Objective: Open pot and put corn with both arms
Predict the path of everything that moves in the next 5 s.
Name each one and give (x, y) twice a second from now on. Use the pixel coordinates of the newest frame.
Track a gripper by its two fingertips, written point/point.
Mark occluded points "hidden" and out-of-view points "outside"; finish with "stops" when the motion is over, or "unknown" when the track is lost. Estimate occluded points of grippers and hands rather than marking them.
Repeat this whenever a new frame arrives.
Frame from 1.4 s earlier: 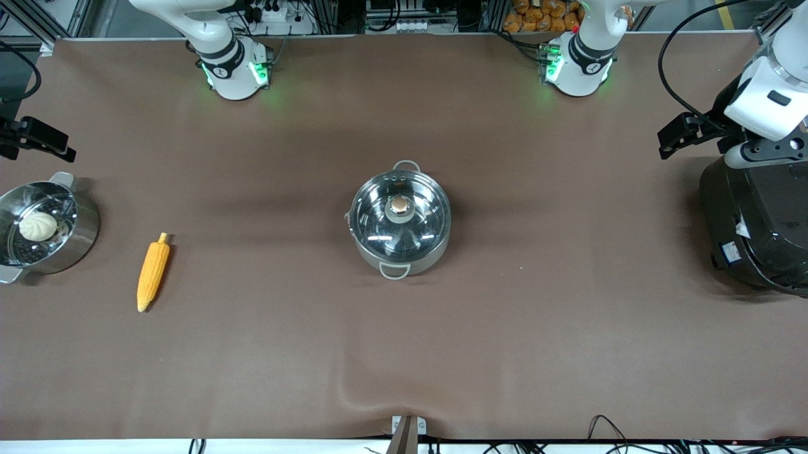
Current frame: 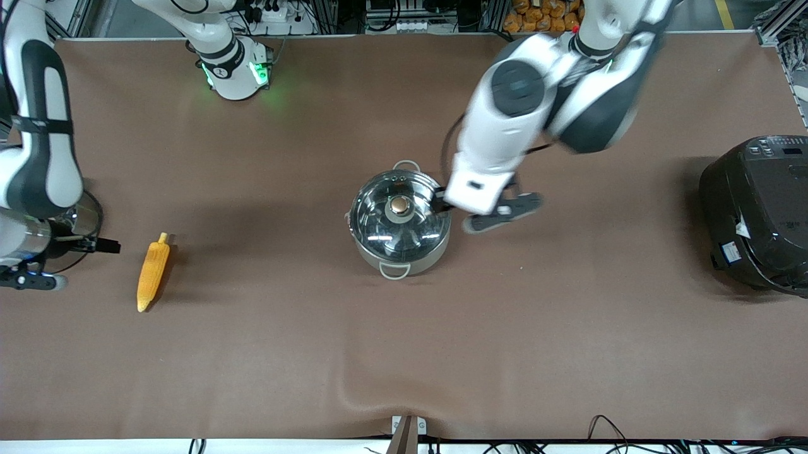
yellow corn cob: (153, 272) (153, 272) (153, 272) (153, 272) (153, 272) (153, 272) (152, 272) (151, 273) (176, 269) (284, 248) (361, 218)
glass pot lid with knob: (400, 213) (400, 213) (400, 213) (400, 213) (400, 213) (400, 213) (400, 212) (439, 191) (534, 211) (593, 242) (592, 248)
robot's left gripper: (441, 214)/(481, 198) (392, 214)/(426, 197) (385, 215)/(419, 197) (382, 215)/(414, 199) (384, 215)/(413, 200) (387, 215)/(410, 203) (390, 214)/(407, 205) (413, 183)/(432, 173) (532, 210)/(554, 200) (594, 248)/(614, 241) (588, 247)/(606, 242)
robot's right gripper: (78, 245)/(117, 249) (102, 253)/(137, 257) (93, 259)/(129, 259) (99, 260)/(133, 257) (123, 267)/(154, 267) (131, 269)/(162, 271) (139, 271)/(158, 271) (142, 273)/(155, 273) (159, 268)/(171, 266) (279, 252)/(291, 252) (361, 212)/(374, 210)

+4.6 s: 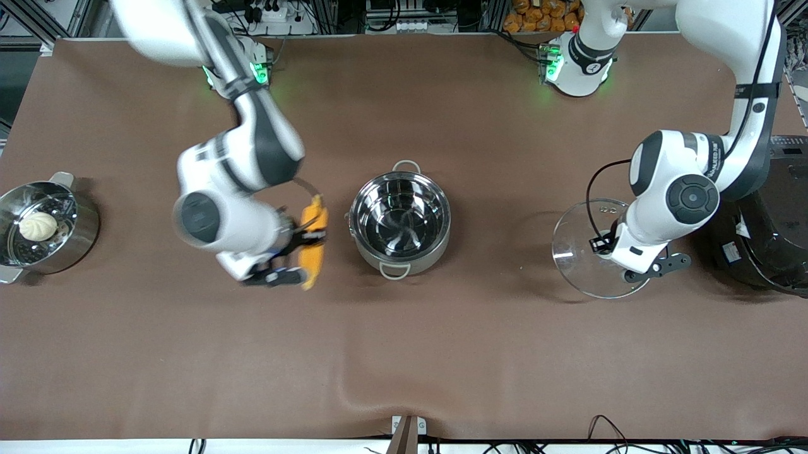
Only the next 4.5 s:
yellow corn cob: (313, 242) (374, 212) (393, 218) (400, 218) stops
glass pot lid with knob: (602, 248) (590, 248) (585, 251) stops
robot's left gripper: (599, 249)/(618, 243) (584, 248)/(602, 243) (581, 250)/(598, 246) (580, 260)/(612, 251) (640, 256)/(683, 241) (690, 223)/(741, 210) (700, 202)/(753, 191) (697, 194)/(749, 184) (692, 189)/(746, 184) (682, 185)/(734, 181)
robot's right gripper: (304, 242)/(317, 241) (367, 209)/(380, 207) (384, 213)/(396, 211) (373, 212)/(408, 212) (290, 241)/(330, 239) (146, 252)/(188, 244) (82, 220)/(126, 220) (59, 187)/(105, 187) (47, 168)/(96, 167) (43, 168)/(92, 167)

